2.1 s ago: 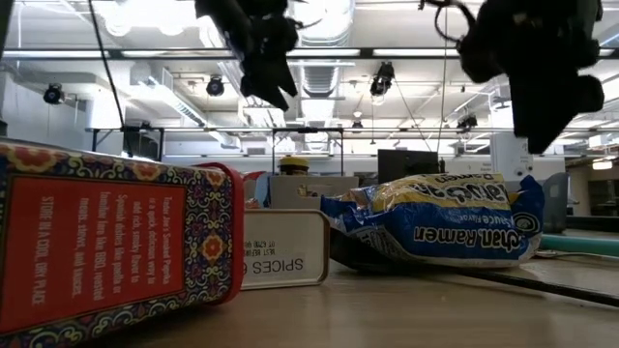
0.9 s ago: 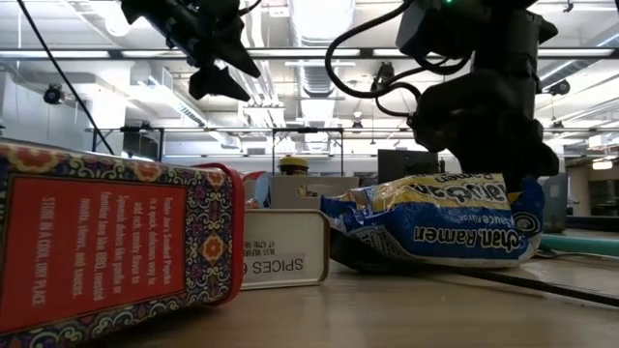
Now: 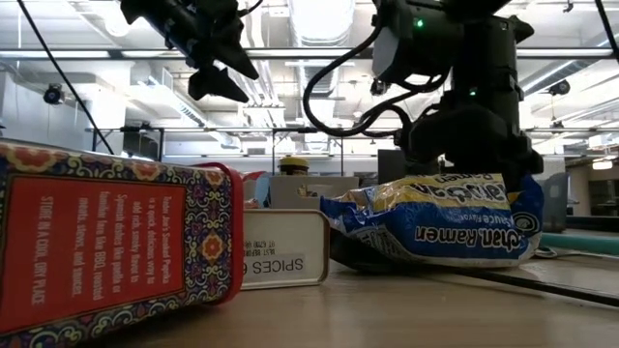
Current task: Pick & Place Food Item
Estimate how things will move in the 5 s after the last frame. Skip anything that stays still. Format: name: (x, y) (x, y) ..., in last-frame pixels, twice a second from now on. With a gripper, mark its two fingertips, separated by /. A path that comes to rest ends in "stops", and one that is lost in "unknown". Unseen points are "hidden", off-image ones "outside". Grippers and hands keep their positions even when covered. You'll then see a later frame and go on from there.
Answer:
teal-handled utensil: (555, 242) (527, 183) (495, 130) (483, 150) hidden hidden hidden hidden hidden hidden hidden
robot's left gripper: (247, 100)/(256, 77) (247, 100)/(256, 76) (262, 73)/(267, 39) (262, 71)/(267, 36) (262, 72)/(267, 37) (262, 72)/(267, 37) (261, 73)/(267, 38) (260, 74)/(266, 38) (257, 77)/(263, 42) (242, 76)/(246, 40) (226, 62)/(225, 22)
robot's right gripper: (490, 249)/(492, 248) (468, 188)/(468, 188) (456, 121)/(456, 121) (454, 156)/(454, 156) (473, 193)/(473, 193) (481, 216)/(481, 216) (475, 221)/(476, 220) (475, 222)/(477, 222) (461, 198)/(467, 199) (441, 144)/(443, 148) (386, 120)/(379, 131)

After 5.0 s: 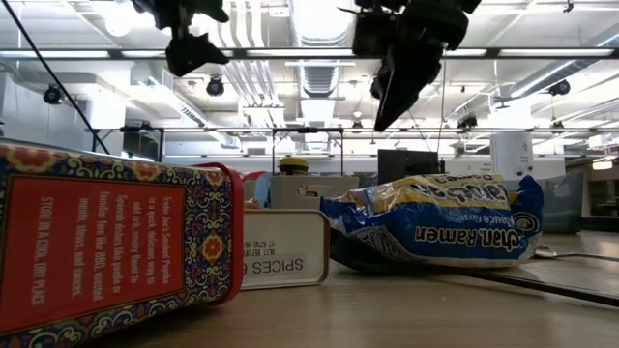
metal utensil: hidden hidden hidden hidden hidden (367, 92) (429, 105) (482, 139) (513, 174) hidden hidden
robot's left gripper: (226, 62)/(225, 22) (211, 69)/(210, 28) (204, 75)/(203, 34) (204, 75)/(202, 34) (202, 74)/(198, 32) (198, 77)/(197, 35) (197, 82)/(203, 40) (198, 83)/(204, 41) (199, 83)/(204, 42) (196, 86)/(201, 45) (194, 88)/(199, 48)
robot's right gripper: (386, 120)/(379, 131) (335, 151)/(328, 160) (341, 218)/(325, 221) (321, 249)/(320, 249) (335, 204)/(335, 204) (356, 88)/(356, 88) (452, 90)/(452, 91) (480, 144)/(480, 144) (493, 182)/(493, 182) (487, 207)/(487, 207) (489, 213)/(489, 213)

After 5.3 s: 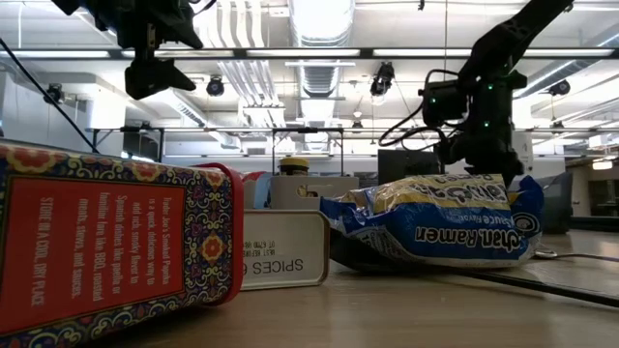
robot's left gripper: (194, 88)/(199, 48) (194, 88)/(199, 48) (194, 88)/(199, 48) (188, 98)/(199, 62) (184, 158)/(210, 134) (195, 198)/(225, 181) (203, 220)/(234, 205) (210, 226)/(217, 222) (215, 184)/(216, 183) (219, 79)/(219, 77) (235, 67)/(234, 65)
robot's right gripper: (490, 214)/(491, 214) (488, 213)/(497, 215) (476, 184)/(488, 189) (458, 123)/(472, 136) (423, 122)/(442, 132) (403, 81)/(419, 89) (412, 57)/(428, 67) (413, 60)/(428, 70) (407, 41)/(429, 58) (346, 10)/(365, 40) (299, 19)/(316, 51)

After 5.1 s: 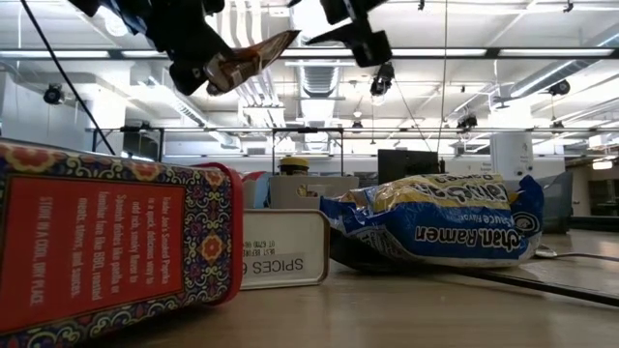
orange snack packet: (248, 62) (250, 56) (258, 40) (271, 53) (282, 64) (304, 92) (320, 121) (325, 139) (321, 158) (318, 176) (322, 186)
robot's left gripper: (235, 65)/(235, 64) (237, 60)/(237, 59) (248, 40)/(248, 38) (249, 50)/(248, 40) (246, 65)/(246, 14) (235, 33)/outside outside outside outside (246, 12)/outside outside
robot's right gripper: (290, 11)/(306, 44) (267, 19)/(285, 52) (274, 37)/(279, 46) (277, 36)/(277, 36) (281, 38)/(281, 38) (305, 75)/(305, 75) (326, 108)/(326, 108) (325, 121)/(325, 121) (317, 143)/(317, 143) (314, 162)/(314, 162) (323, 177)/(323, 177)

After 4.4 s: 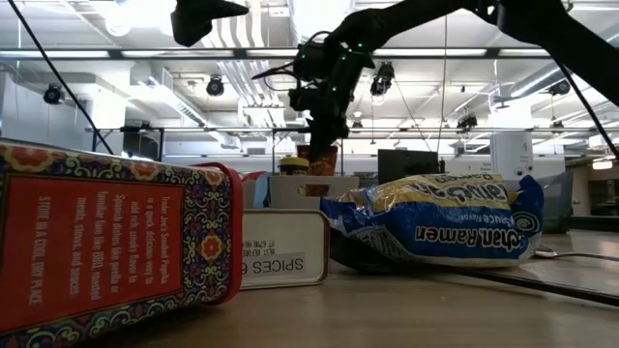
orange snack packet: (317, 173) (322, 186) stops
robot's left gripper: (247, 10)/outside (243, 1)/outside outside outside (222, 28)/outside (172, 100)/(157, 69) (159, 136)/(143, 113) (152, 140)/(139, 110) (113, 175)/(103, 162) (74, 177)/(43, 155) (157, 160)/(165, 129)
robot's right gripper: (312, 160)/(312, 160) (322, 174)/(322, 174) (321, 177)/(321, 177) (320, 176)/(322, 178) (323, 141)/(328, 144) (341, 72)/(349, 81) (380, 43)/(389, 62) (423, 72)/(439, 94) (418, 102)/(438, 125) (407, 99)/(425, 123) (400, 97)/(420, 121)

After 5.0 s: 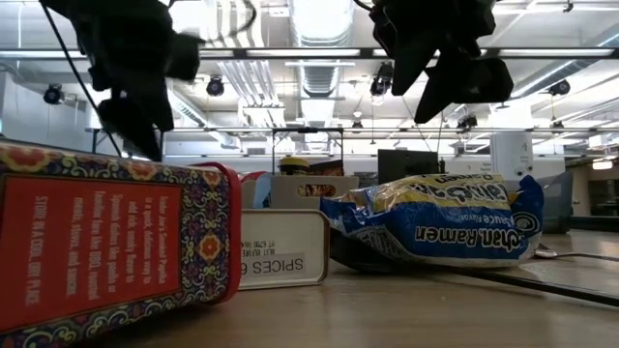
robot's left gripper: (157, 160)/(165, 129) (152, 206)/(172, 193) (153, 244)/(173, 241) (171, 242)/(173, 242) (203, 176)/(203, 176) (199, 161)/(199, 161) (170, 224)/(184, 220) (183, 219)/(193, 214) (137, 217)/(114, 216) (132, 221)/(103, 226) (106, 240)/(89, 244)
robot's right gripper: (400, 97)/(420, 121) (386, 90)/(407, 116) (384, 78)/(404, 105) (385, 77)/(404, 104) (373, 50)/(391, 81) (365, 37)/(383, 70) stops

